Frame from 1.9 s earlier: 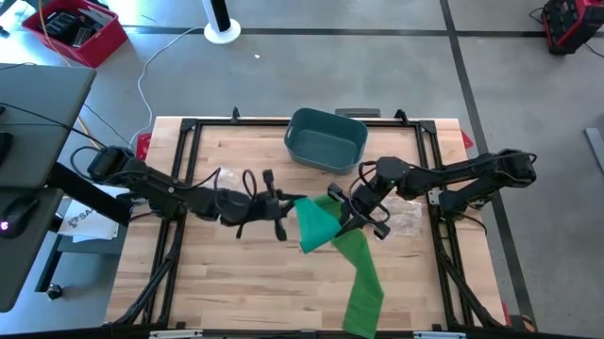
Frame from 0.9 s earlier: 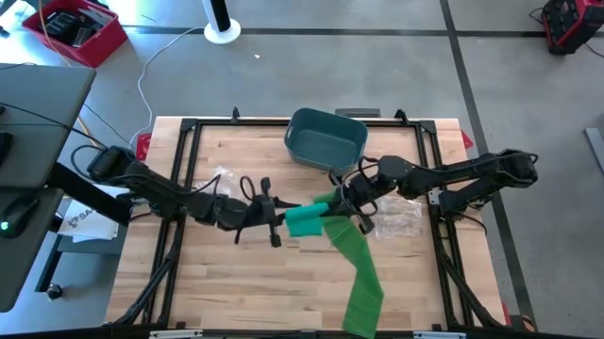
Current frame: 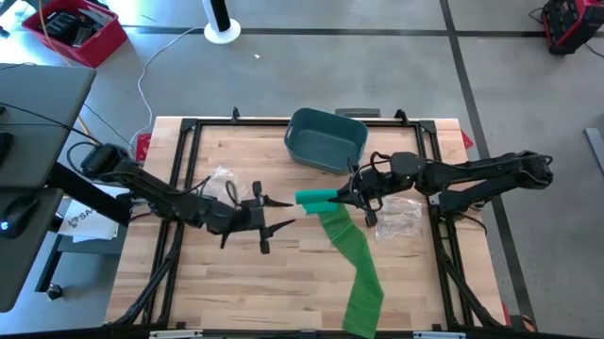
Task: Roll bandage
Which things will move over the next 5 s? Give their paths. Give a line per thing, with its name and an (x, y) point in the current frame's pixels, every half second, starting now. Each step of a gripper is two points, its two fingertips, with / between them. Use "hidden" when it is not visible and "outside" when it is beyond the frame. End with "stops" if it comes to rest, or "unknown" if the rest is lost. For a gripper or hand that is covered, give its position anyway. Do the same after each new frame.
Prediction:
teal bandage: (317, 200) (317, 203) (316, 202) (315, 201) (313, 200) (309, 196) (304, 193) (302, 189) (313, 185) (321, 181) (322, 179)
robot's left gripper: (294, 205)/(296, 219) (297, 199)/(299, 212) (300, 199)/(301, 209) (302, 201)/(302, 202) (295, 205)/(295, 205) (290, 204)/(290, 205) (285, 188)/(285, 189) (277, 167)/(277, 167) (289, 180)/(289, 180) (303, 189)/(303, 189) (307, 183)/(307, 183)
robot's right gripper: (328, 199)/(328, 199) (328, 199)/(328, 199) (328, 199)/(328, 199) (328, 200)/(328, 200) (336, 205)/(333, 192) (318, 221)/(315, 208) (311, 218)/(311, 217) (313, 226)/(313, 226) (319, 191)/(319, 191) (327, 175)/(327, 175) (328, 182)/(328, 182)

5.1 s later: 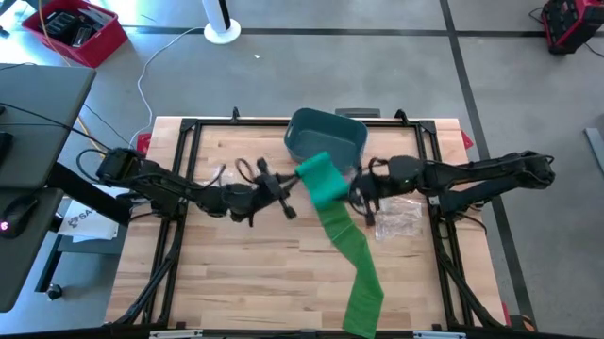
teal bandage: (323, 179) (321, 182) (319, 185) (318, 186) (321, 191) (331, 178) (331, 169) (324, 176) (324, 184) (329, 178) (328, 172)
robot's left gripper: (303, 174)/(303, 174) (290, 155)/(290, 155) (294, 171)/(294, 171) (293, 163)/(293, 163) (297, 157)/(297, 157) (315, 178)/(315, 178) (314, 167)/(314, 167) (302, 157)/(302, 157) (304, 152)/(304, 152) (313, 169)/(313, 169) (315, 177)/(315, 177)
robot's right gripper: (330, 200)/(330, 200) (328, 229)/(328, 229) (323, 226)/(323, 226) (330, 237)/(330, 237) (330, 233)/(330, 233) (331, 187)/(331, 187) (330, 184)/(330, 184) (325, 221)/(325, 221) (324, 233)/(324, 233) (328, 195)/(328, 195) (328, 172)/(328, 172)

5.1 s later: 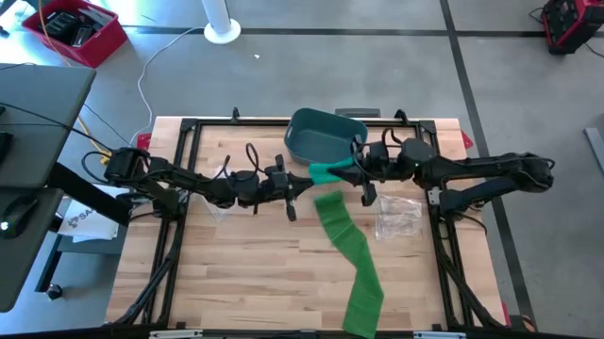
teal bandage: (327, 171) (331, 172) (329, 174) (329, 184) (330, 191) (331, 179) (334, 182) (335, 193) (335, 197) (335, 219) (335, 217)
robot's left gripper: (316, 182)/(316, 182) (318, 198)/(318, 198) (318, 198)/(318, 198) (306, 164)/(306, 164) (317, 176)/(317, 176) (322, 192)/(322, 192) (322, 207)/(322, 207) (321, 216)/(321, 216) stops
robot's right gripper: (328, 168)/(328, 168) (328, 150)/(328, 150) (327, 152)/(327, 152) (341, 222)/(341, 222) (332, 202)/(332, 202) (326, 166)/(326, 166) (326, 157)/(326, 157) (329, 177)/(329, 176) (331, 188)/(333, 177) (337, 195)/(335, 185) (347, 206)/(345, 193)

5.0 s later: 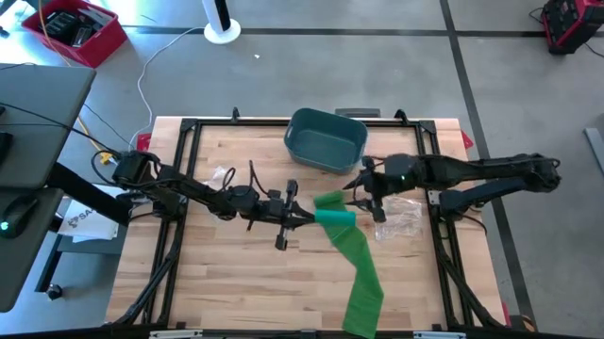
teal bandage: (335, 218) (331, 216) (331, 214) (330, 212) (328, 210) (326, 207) (326, 203) stops
robot's left gripper: (319, 220)/(319, 220) (312, 214)/(312, 214) (312, 213)/(312, 213) (313, 211)/(313, 211) (313, 211)/(313, 211) (308, 203)/(308, 203) stops
robot's right gripper: (346, 205)/(344, 191) (347, 224)/(344, 208) (348, 209)/(349, 193) (339, 219)/(339, 203) (330, 204)/(331, 198) (330, 214)/(330, 214) (324, 216)/(324, 216) (328, 216)/(327, 208) (355, 222)/(354, 207) (345, 217)/(346, 201) (344, 215)/(345, 200)

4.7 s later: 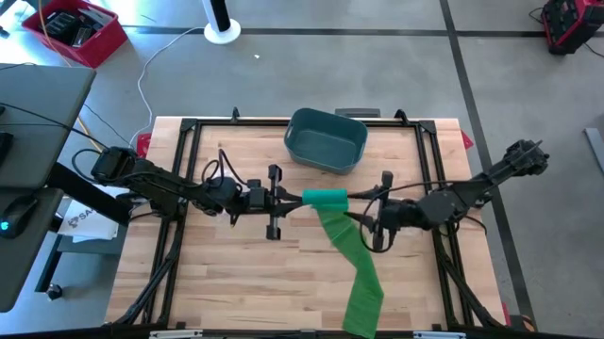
robot's left gripper: (309, 201)/(309, 201) (309, 202)/(309, 202) (307, 201)/(307, 204) (303, 208)/(302, 217) (309, 202)/(312, 212) (306, 197)/(310, 207) (315, 203)/(316, 212) (315, 201)/(315, 202) (307, 206)/(307, 206) stops
robot's right gripper: (345, 213)/(347, 198) (339, 217)/(339, 202) (336, 204)/(336, 203) (341, 202)/(341, 201) (342, 203)/(342, 203) (342, 204)/(342, 203) (342, 204)/(342, 204) (341, 204)/(341, 201) (342, 204)/(342, 189) (334, 212)/(333, 197) (325, 206)/(325, 200)

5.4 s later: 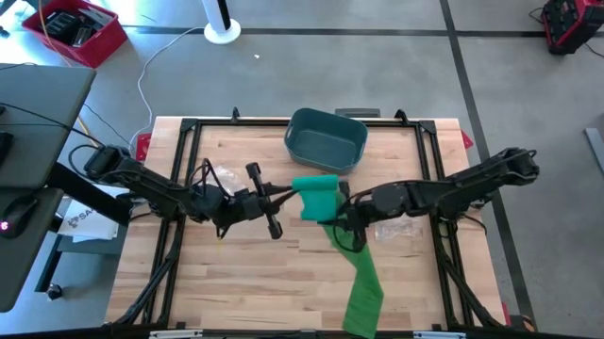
teal bandage: (318, 195) (321, 195) (322, 191) (326, 192) (322, 196) (318, 201) (313, 204) (301, 203) (287, 199) stops
robot's left gripper: (300, 187)/(300, 187) (301, 179)/(301, 179) (315, 200)/(315, 200) (317, 204)/(317, 204) (318, 210)/(318, 210) (315, 206)/(315, 206) (296, 207)/(296, 207) (284, 207)/(284, 207) (273, 205)/(273, 205) stops
robot's right gripper: (318, 223)/(318, 223) (326, 221)/(326, 221) (323, 184)/(323, 184) (323, 192)/(323, 185) (326, 175)/(329, 163) (356, 204)/(356, 190) (341, 222)/(337, 208) (336, 225)/(331, 212) (321, 220)/(317, 206) (309, 211)/(307, 197) (311, 215)/(309, 201)

